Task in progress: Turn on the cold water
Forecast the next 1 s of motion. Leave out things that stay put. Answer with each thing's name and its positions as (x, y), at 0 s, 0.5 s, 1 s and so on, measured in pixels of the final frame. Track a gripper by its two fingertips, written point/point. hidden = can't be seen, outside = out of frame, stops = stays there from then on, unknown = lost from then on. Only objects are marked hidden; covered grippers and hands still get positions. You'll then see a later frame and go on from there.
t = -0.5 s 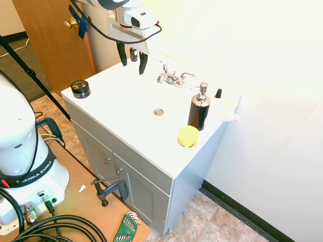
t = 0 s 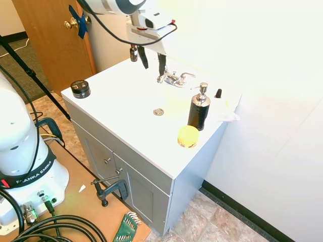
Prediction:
gripper: (170, 71)/(156, 65) (201, 62)/(189, 59) (200, 73)/(190, 70)

